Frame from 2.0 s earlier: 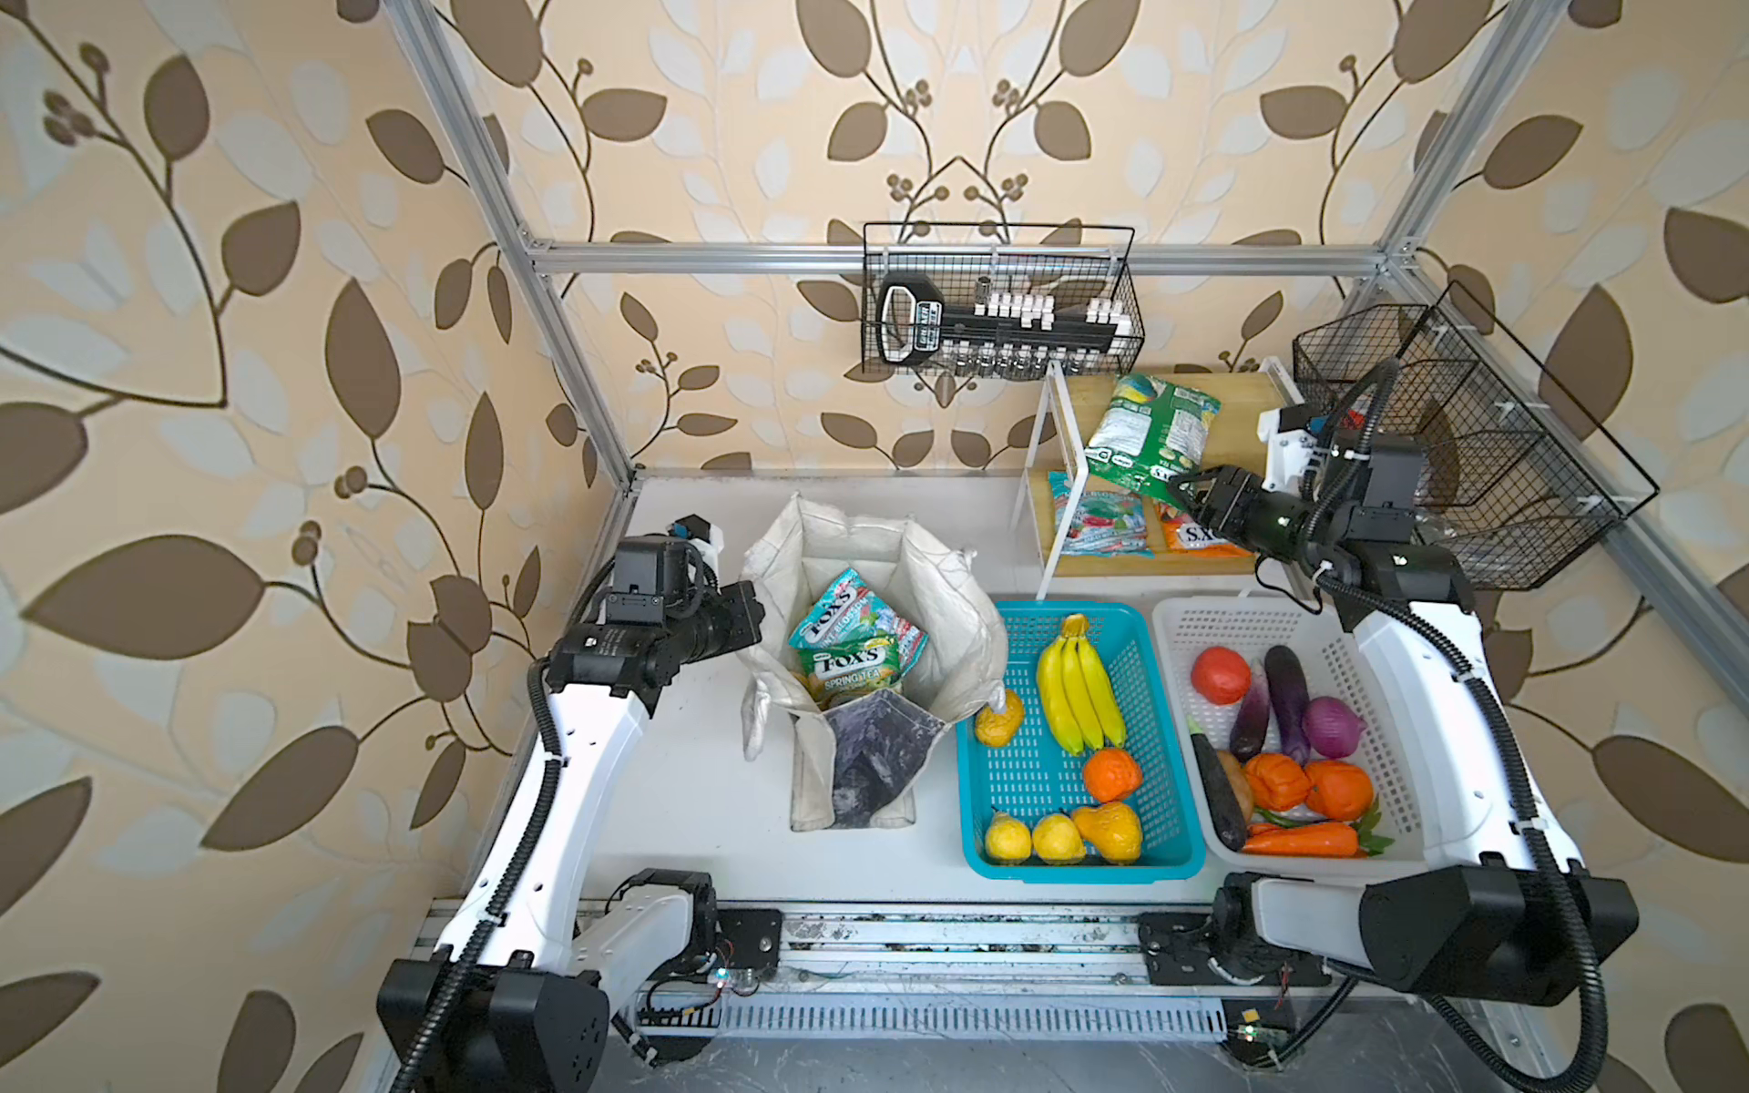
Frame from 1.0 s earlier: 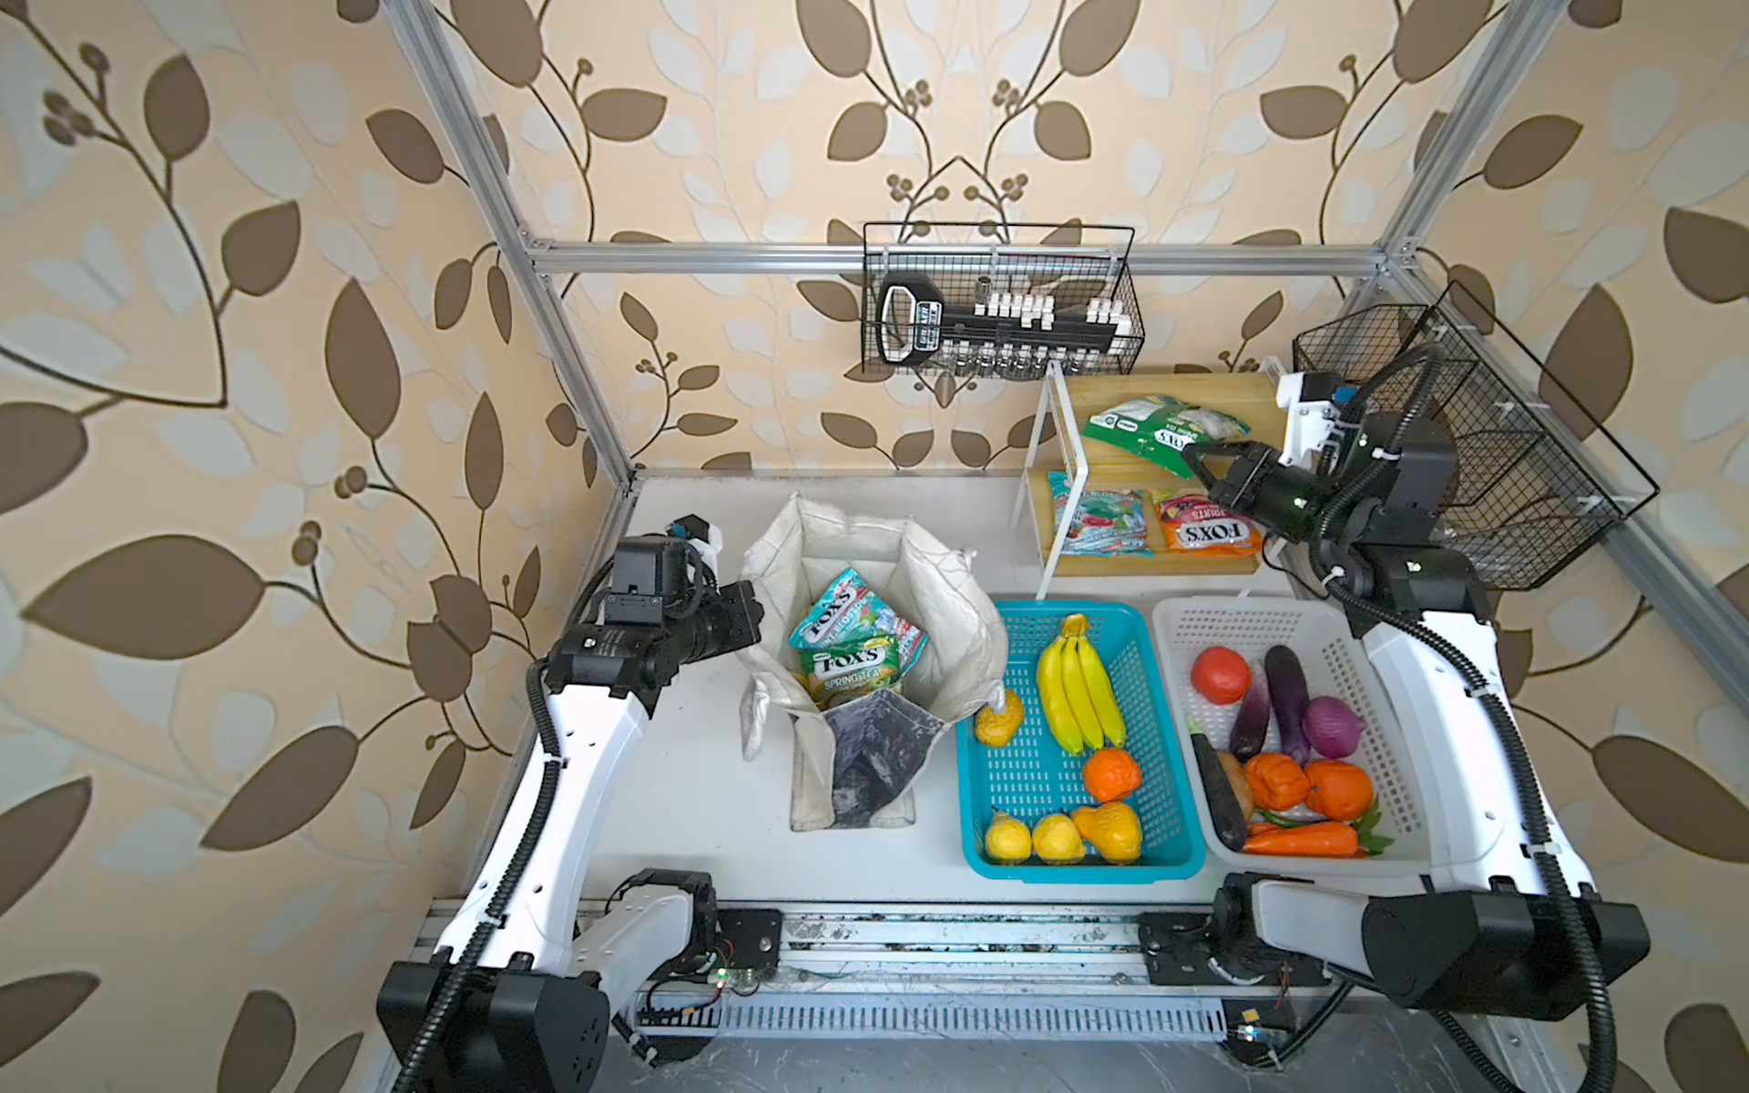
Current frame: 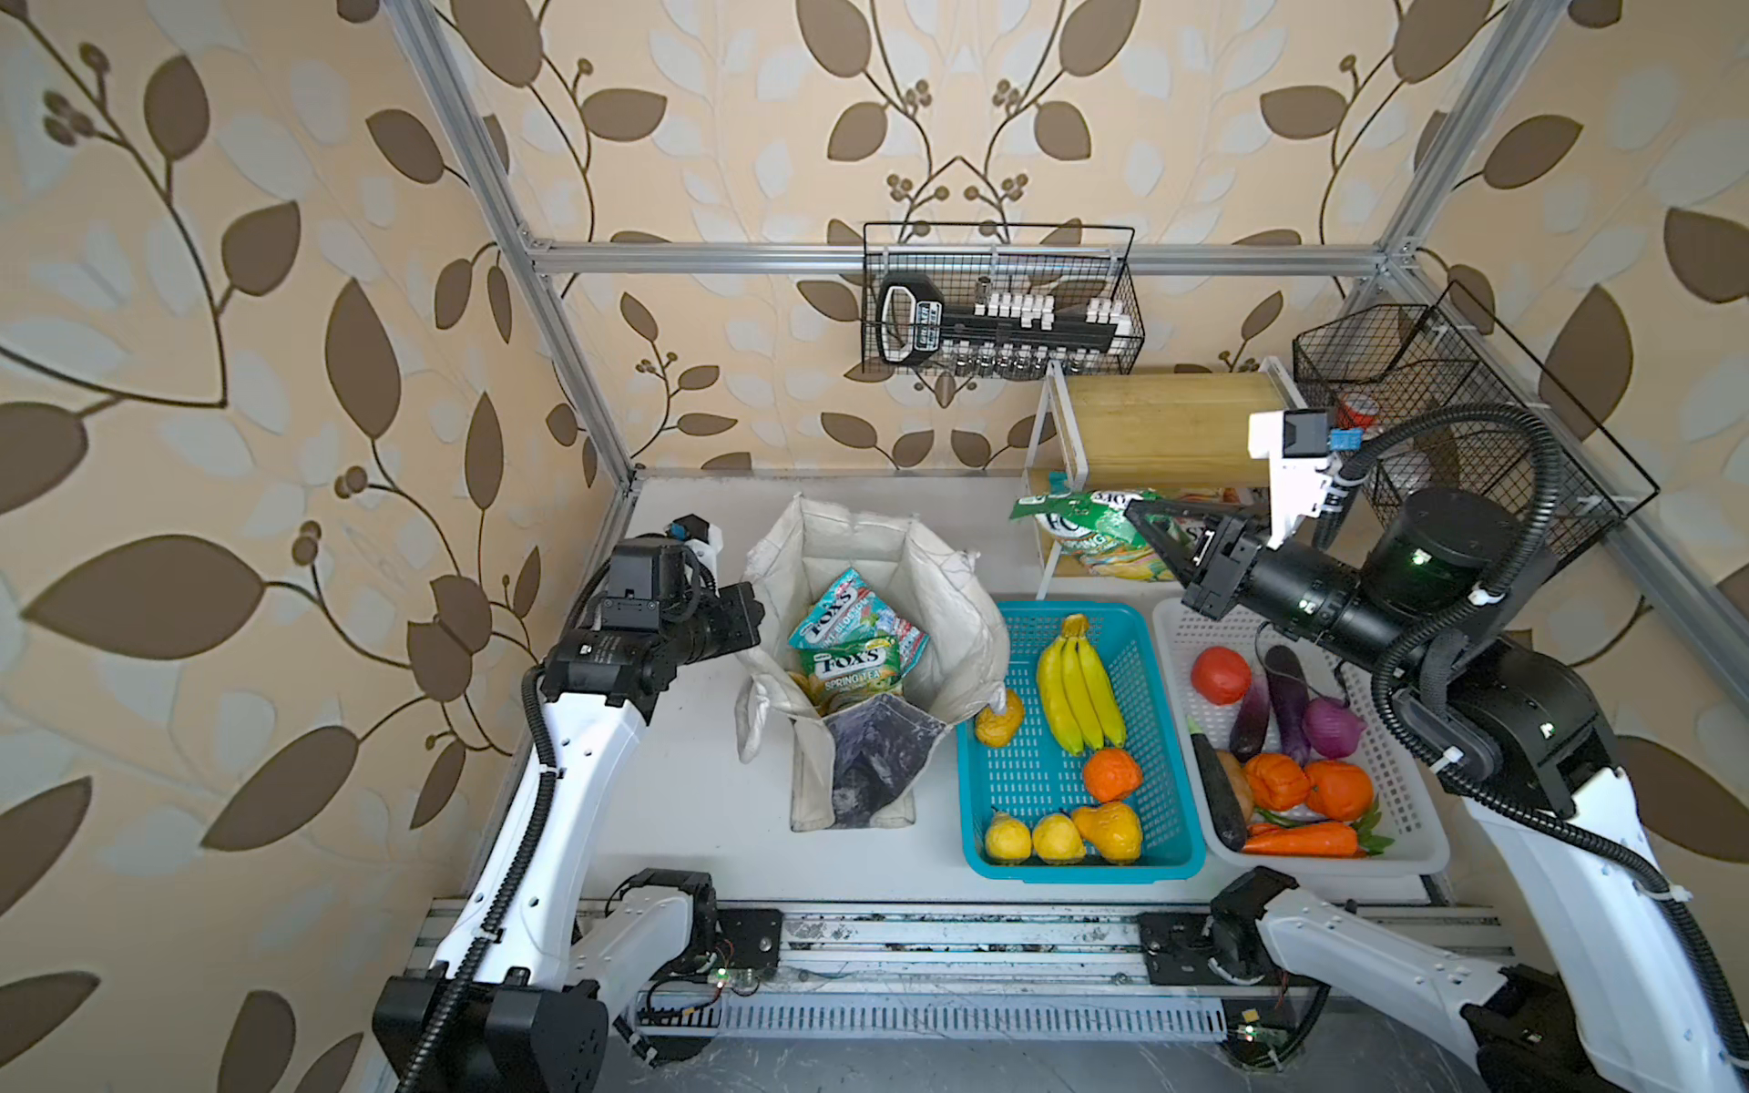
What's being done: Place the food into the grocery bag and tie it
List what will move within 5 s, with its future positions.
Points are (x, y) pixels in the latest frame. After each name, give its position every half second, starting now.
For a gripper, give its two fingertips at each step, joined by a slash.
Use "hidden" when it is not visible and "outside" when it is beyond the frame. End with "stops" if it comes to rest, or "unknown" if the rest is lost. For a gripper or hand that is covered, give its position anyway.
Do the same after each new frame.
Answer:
green candy packet: (1099, 530) (940, 614) (877, 644) (854, 658) (862, 661) (884, 659) stops
right gripper: (1129, 503)/(1126, 514) (972, 586)/(970, 597) (899, 619)/(896, 630) (863, 632)/(861, 643) (851, 621)/(855, 638) (835, 610)/(848, 642) (954, 593)/(988, 659) (1029, 642)/(1052, 693) (1007, 658)/(1014, 704) (1003, 674)/(1009, 705) (1003, 685)/(1006, 702)

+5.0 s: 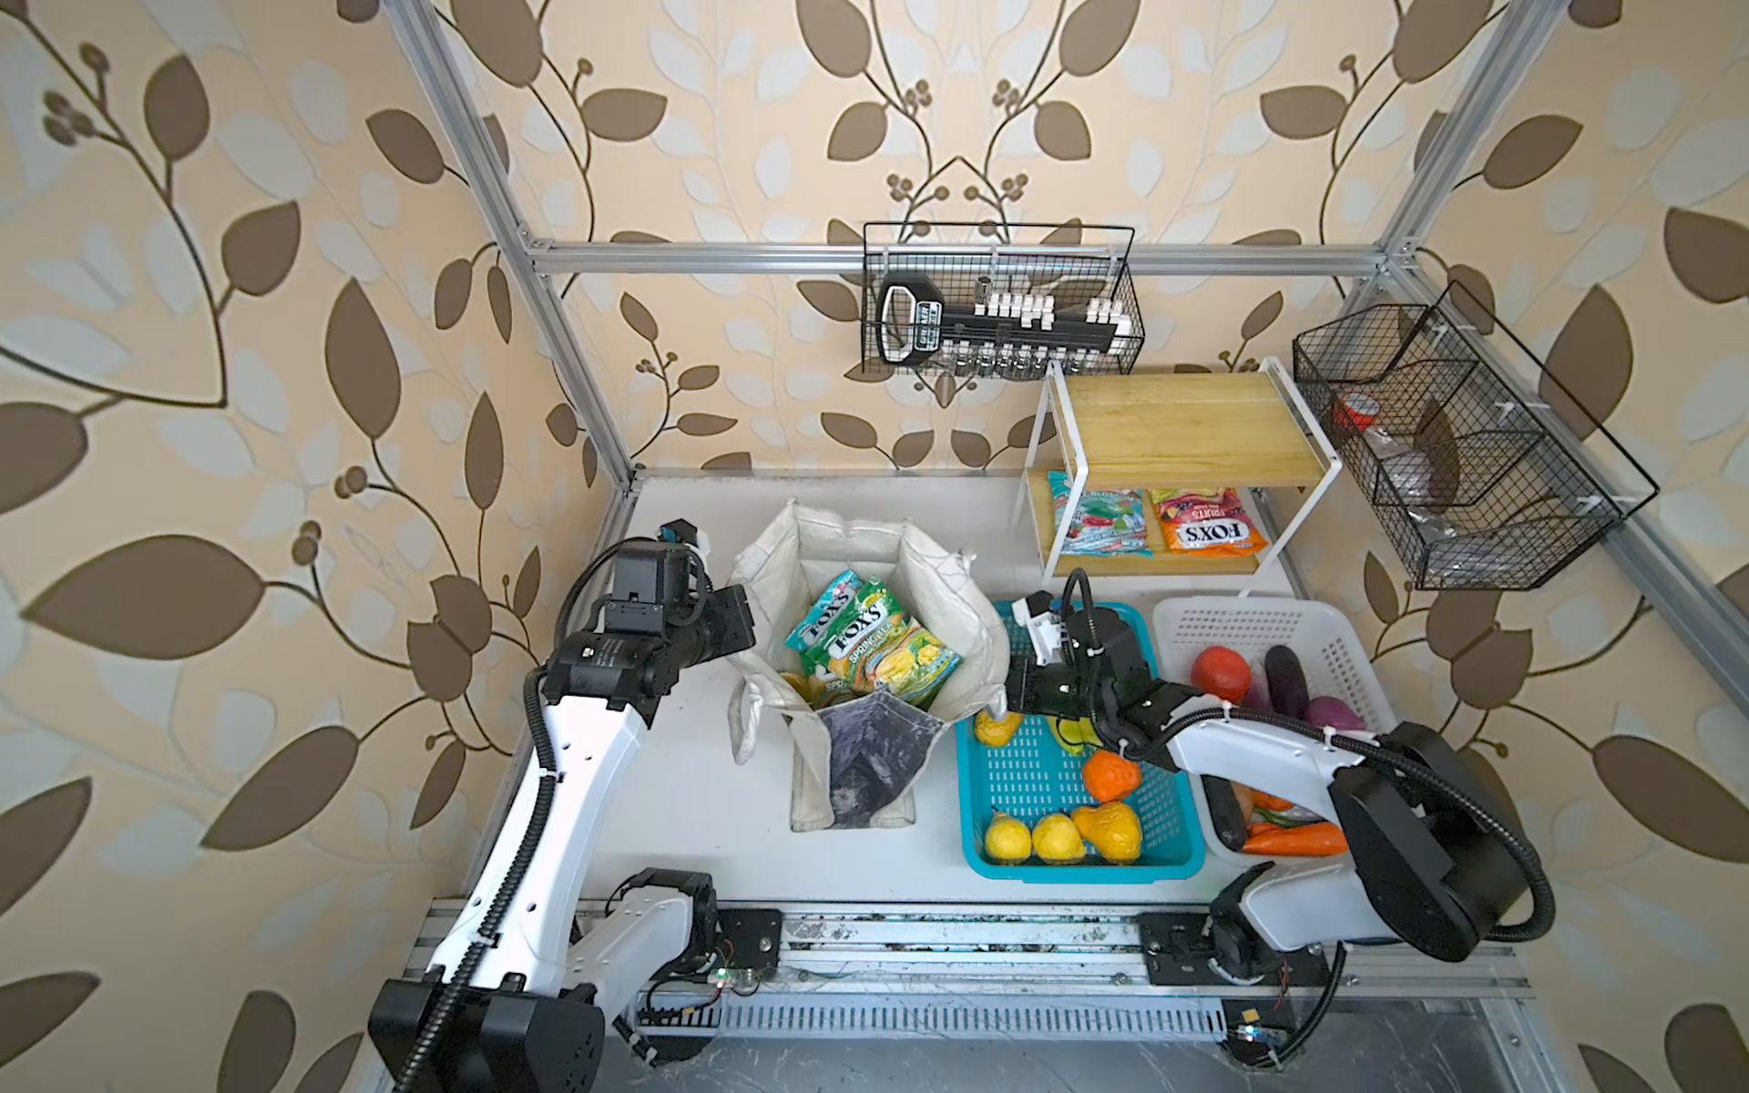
left gripper: (749, 601)/(754, 634) (751, 573)/(762, 605) (726, 573)/(744, 602) (708, 629)/(723, 653) (739, 670)/(744, 688) (666, 622)/(674, 630) (734, 563)/(740, 571) (777, 531)/(783, 540) (792, 509)/(798, 518) (834, 481)/(840, 492) (907, 466)/(911, 478)
right gripper: (1003, 686)/(1006, 702) (1022, 637)/(1024, 648) (1042, 611)/(1042, 622) (1043, 609)/(1043, 620) (1042, 609)/(1042, 620) (1040, 567)/(1040, 577) (936, 580)/(936, 591) (894, 579)/(894, 590) (900, 578)/(900, 589) (834, 597)/(834, 608) (844, 608)/(844, 619)

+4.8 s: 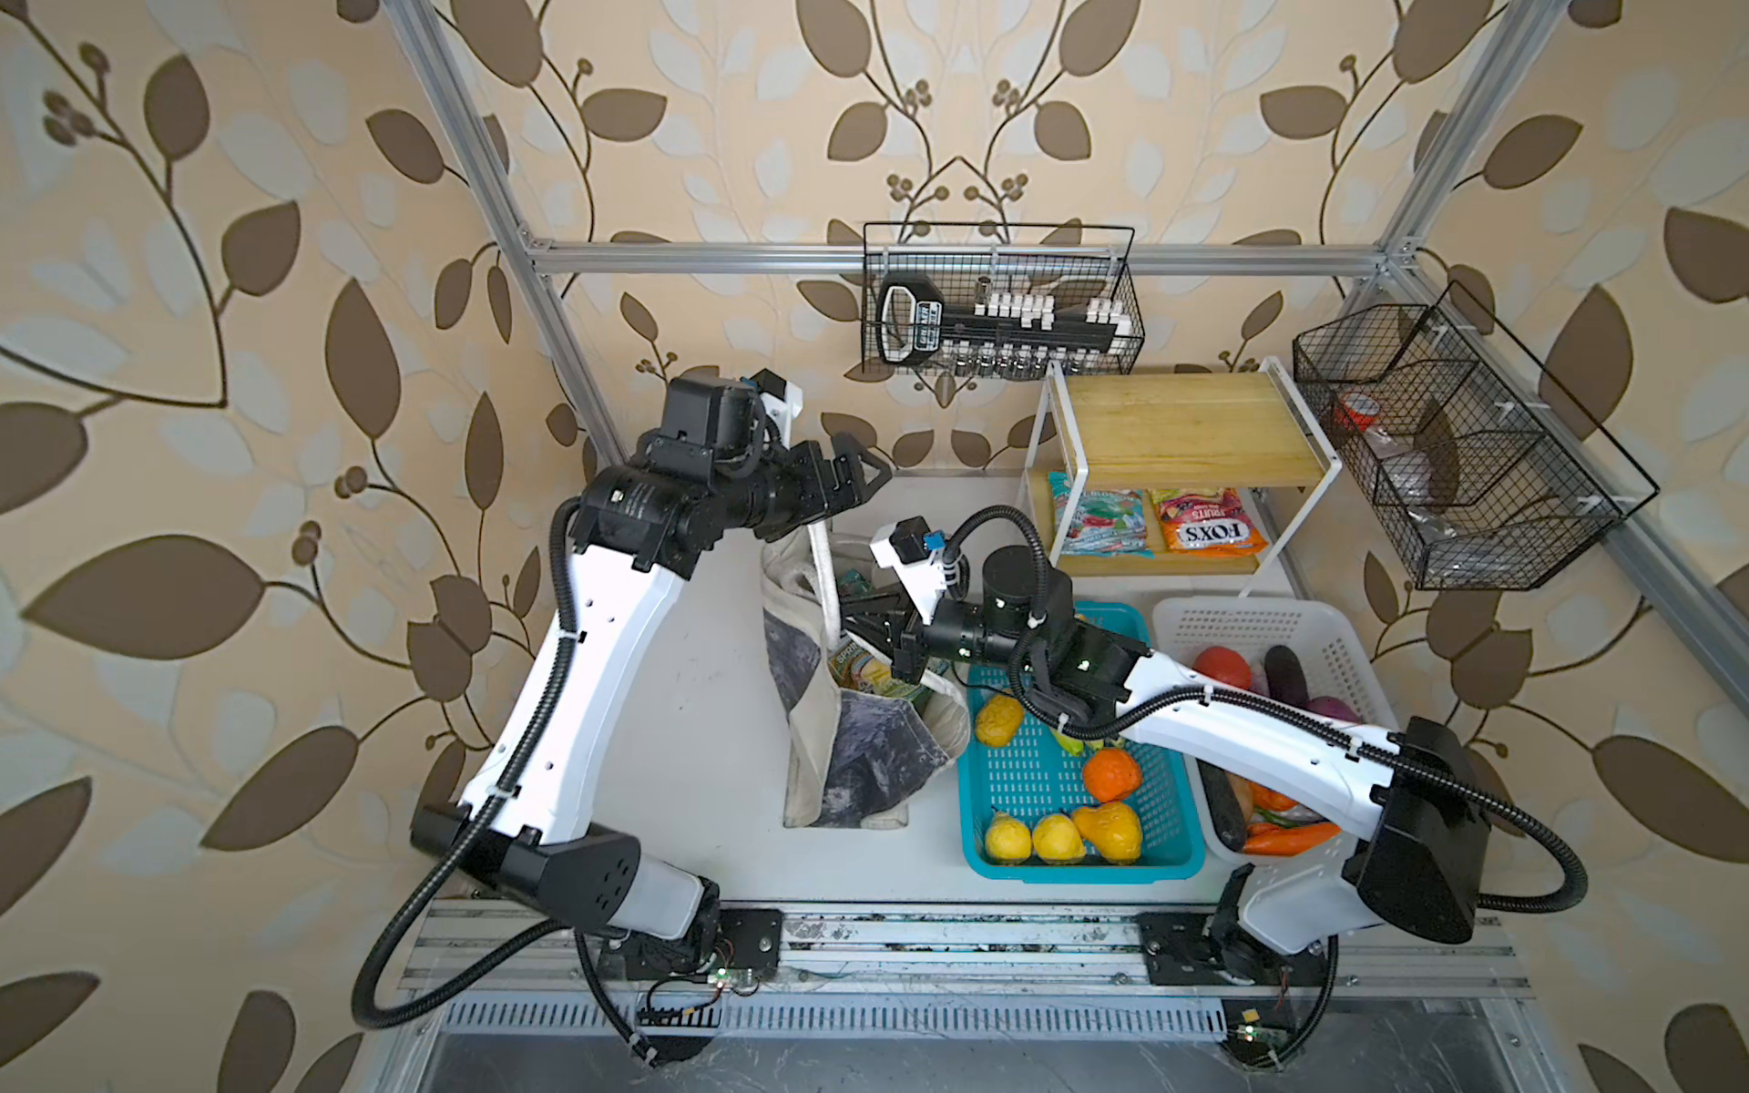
left gripper: (885, 462)/(891, 473) (932, 470)/(935, 484) (915, 503)/(915, 516) (880, 511)/(880, 527) (855, 532)/(854, 547) (857, 556)/(854, 570) (869, 553)/(867, 567) (871, 543)/(869, 556) (848, 519)/(848, 532) (813, 516)/(813, 529) (788, 514)/(788, 527)

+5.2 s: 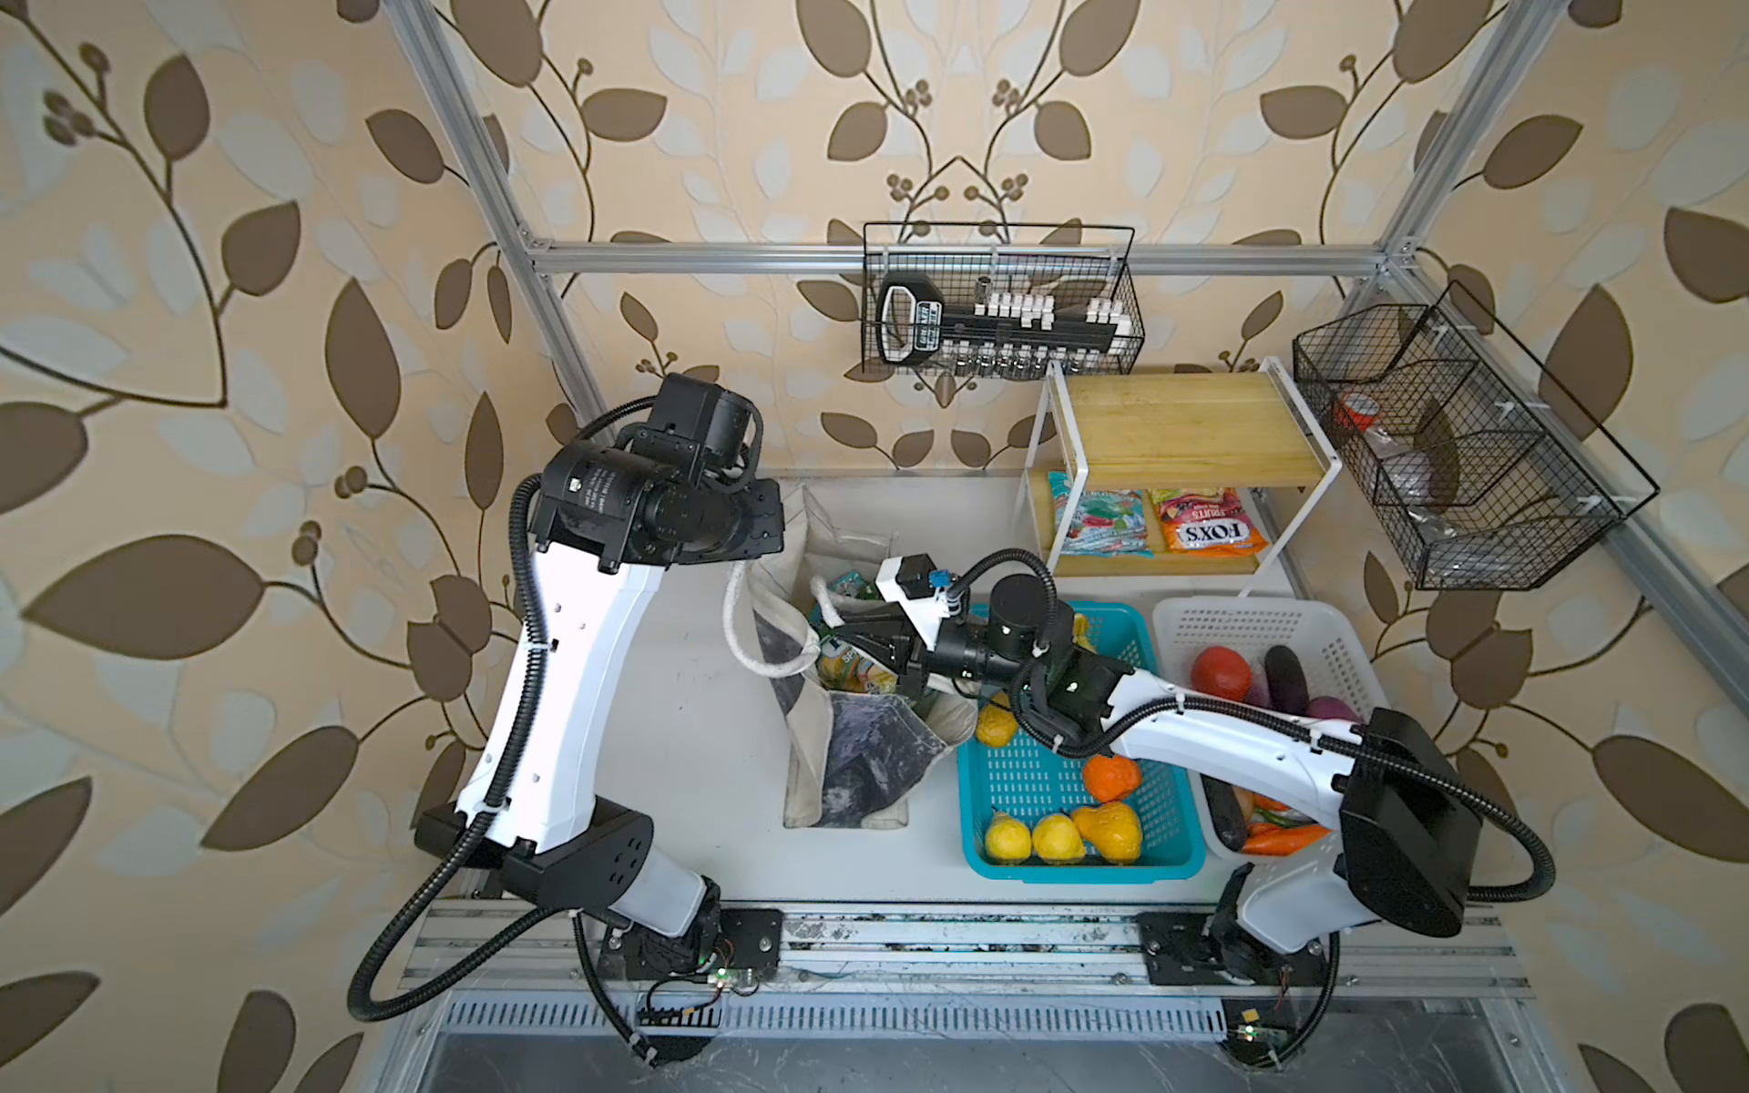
left gripper: (782, 511)/(782, 525) (860, 485)/(860, 499) (866, 482)/(866, 496) (859, 457)/(862, 473) (792, 431)/(797, 452) (728, 467)/(736, 492) (742, 466)/(750, 484) (771, 448)/(779, 459) (883, 473)/(888, 486) (866, 484)/(872, 503) (840, 475)/(844, 494)
right gripper: (828, 626)/(828, 634) (820, 615)/(820, 626) (810, 607)/(810, 618) (782, 594)/(782, 605) (763, 585)/(763, 596) (762, 585)/(762, 596) (765, 597)/(765, 607) (771, 609)/(771, 620) (787, 579)/(787, 590) (792, 568)/(792, 579) (799, 566)/(799, 577)

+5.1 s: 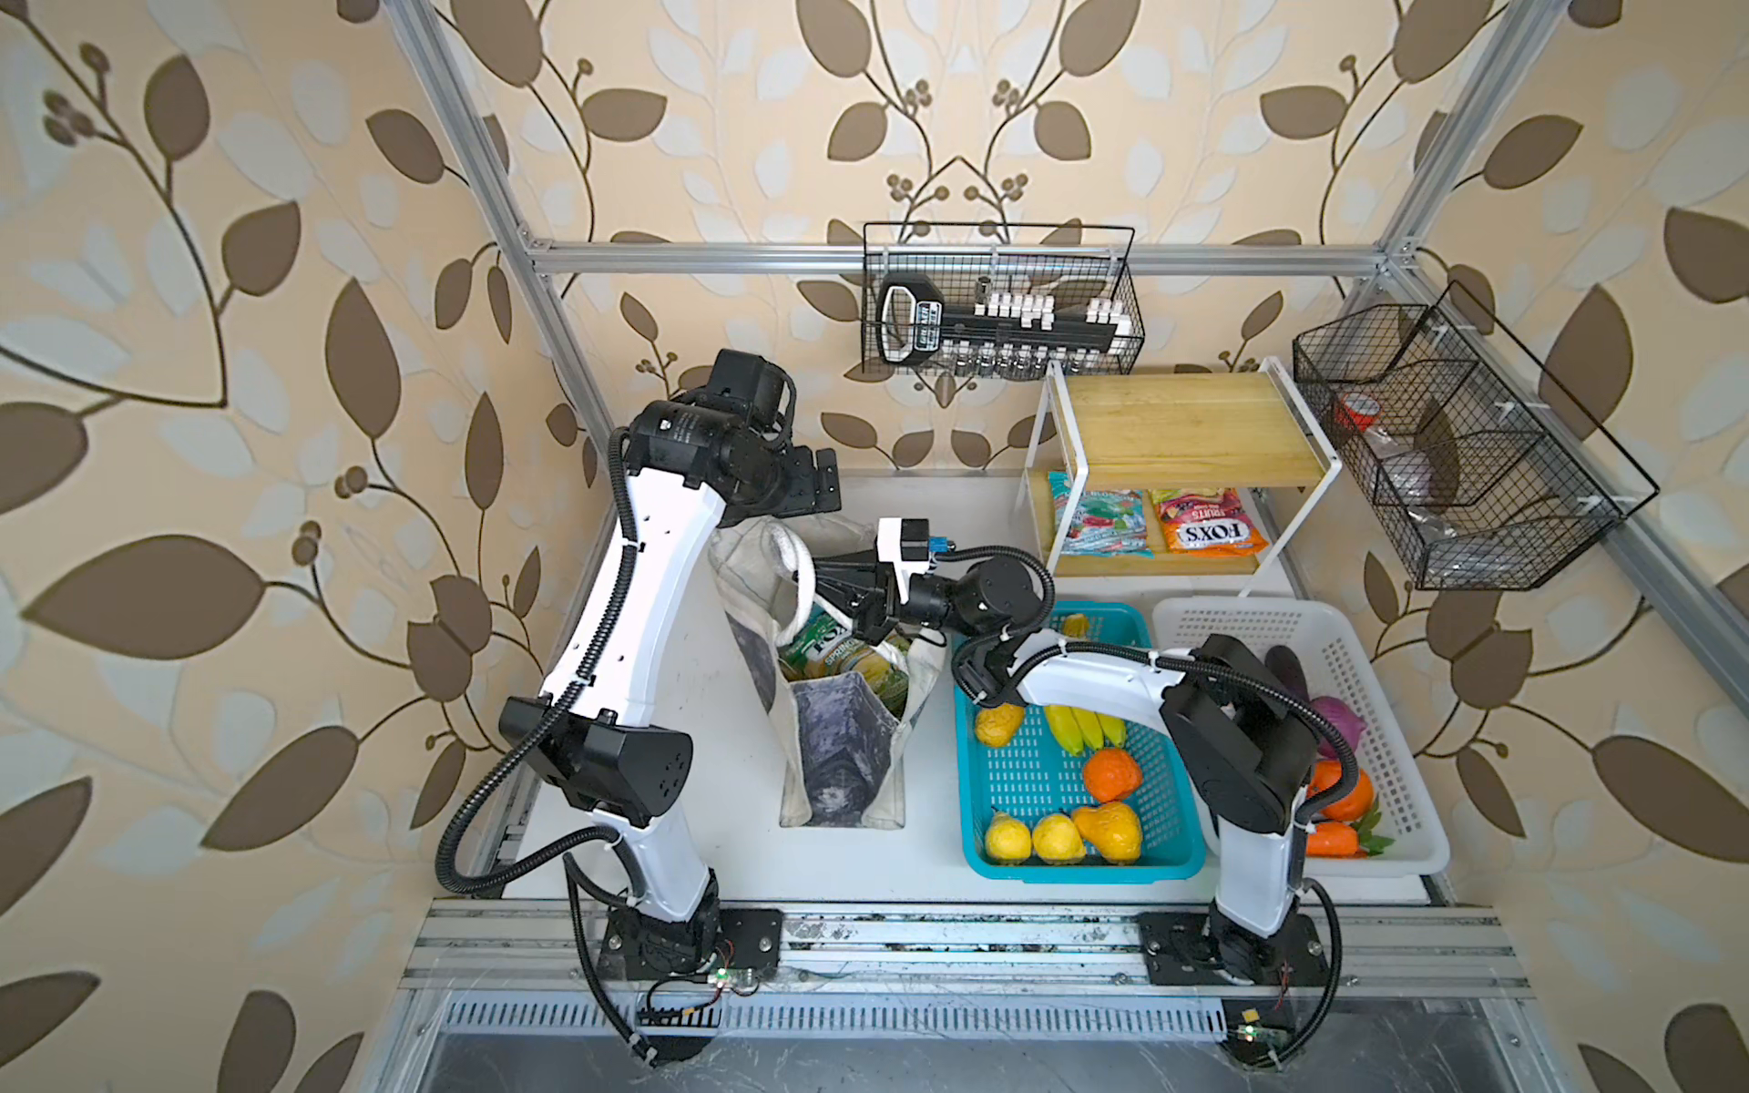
green candy packet: (847, 653) (861, 652) (868, 649) (872, 648) stops
left gripper: (834, 473)/(836, 492) (831, 468)/(838, 489) (832, 455)/(841, 476) (835, 467)/(842, 484) (827, 520)/(827, 534) (842, 530)/(842, 548) (848, 528)/(848, 553) (844, 528)/(849, 560) (834, 522)/(850, 572) (815, 507)/(836, 573) (819, 534)/(820, 553)
right gripper: (801, 566)/(801, 577) (824, 566)/(824, 577) (841, 559)/(841, 570) (853, 549)/(853, 560) (853, 549)/(853, 560) (853, 552)/(853, 563) (863, 559)/(863, 570) (875, 566)/(875, 577) stops

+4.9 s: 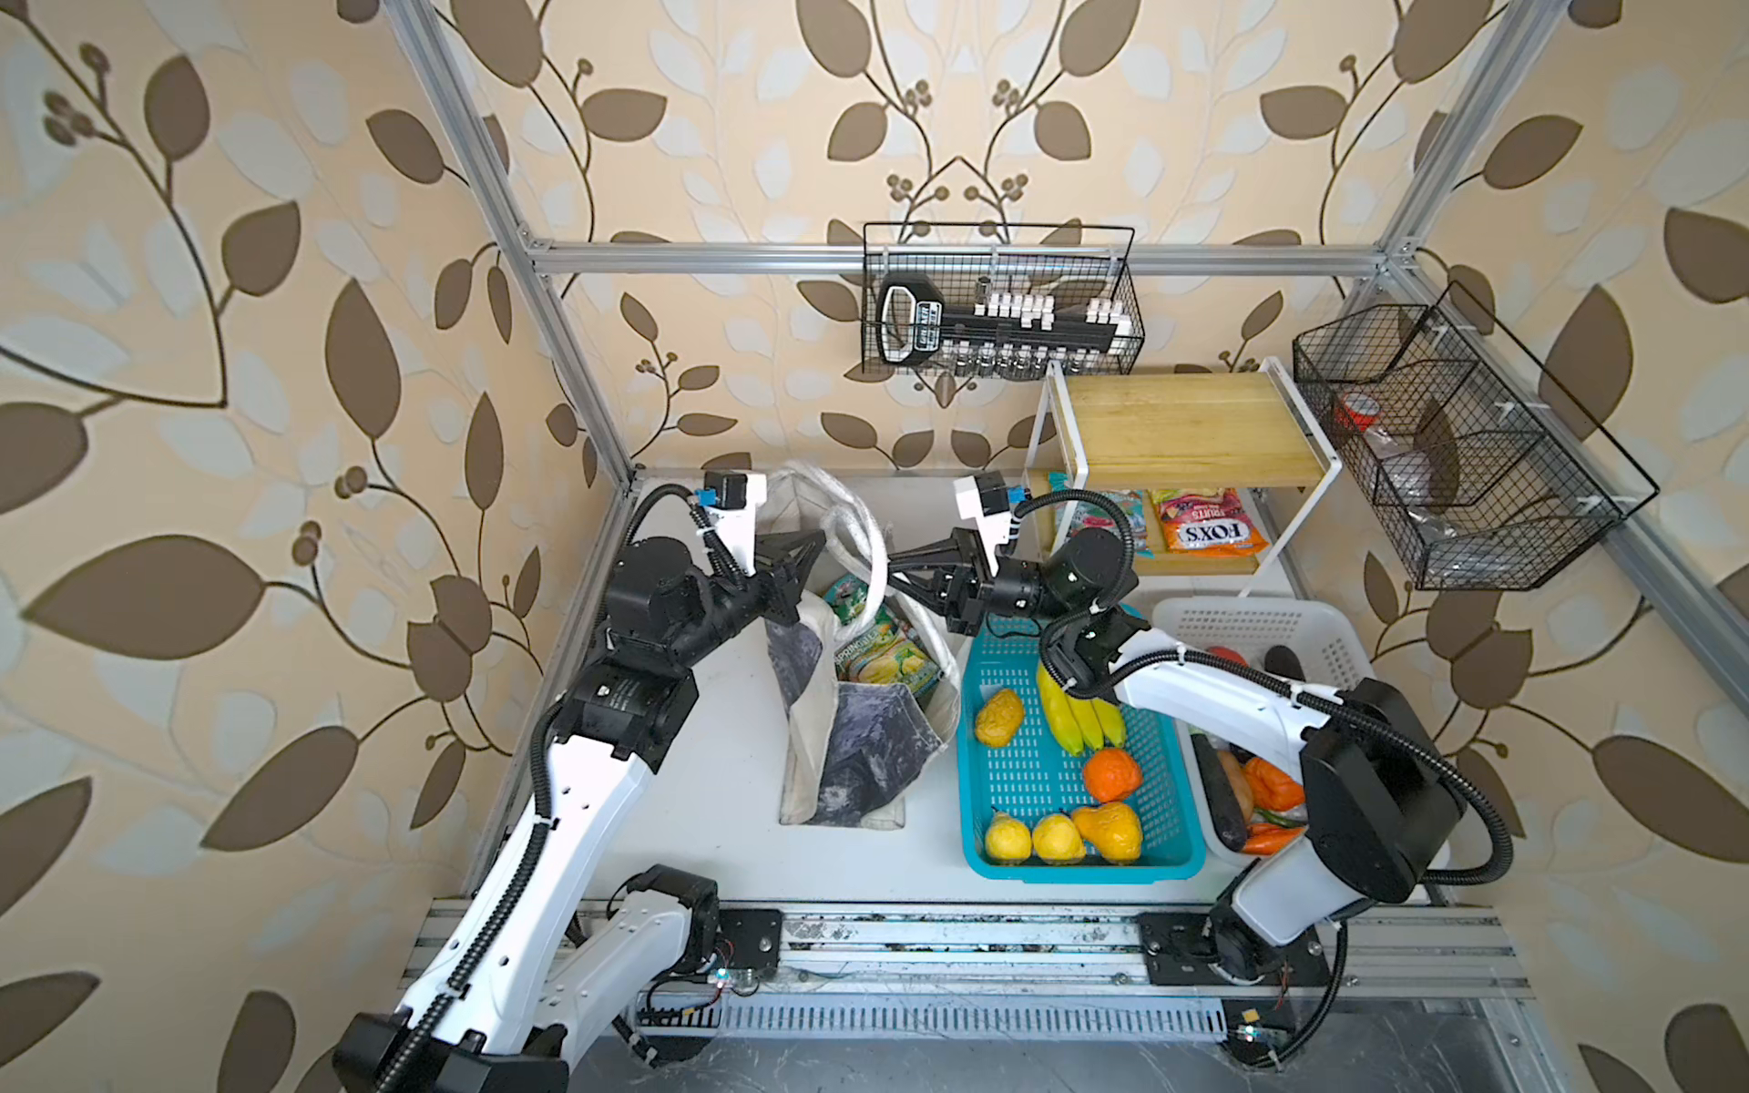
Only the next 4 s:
left gripper: (817, 533)/(823, 546) (825, 538)/(812, 577) (856, 546)/(859, 585) (820, 501)/(848, 578) (805, 506)/(842, 579) (829, 521)/(842, 552) (839, 524)/(842, 538) (828, 522)/(831, 536) (822, 524)/(825, 538)
right gripper: (877, 563)/(877, 574) (883, 560)/(883, 571) (882, 561)/(882, 572) (880, 563)/(880, 574) (879, 563)/(879, 574) (876, 563)/(876, 574) (876, 560)/(878, 577) (894, 525)/(888, 560) (882, 556)/(896, 611)

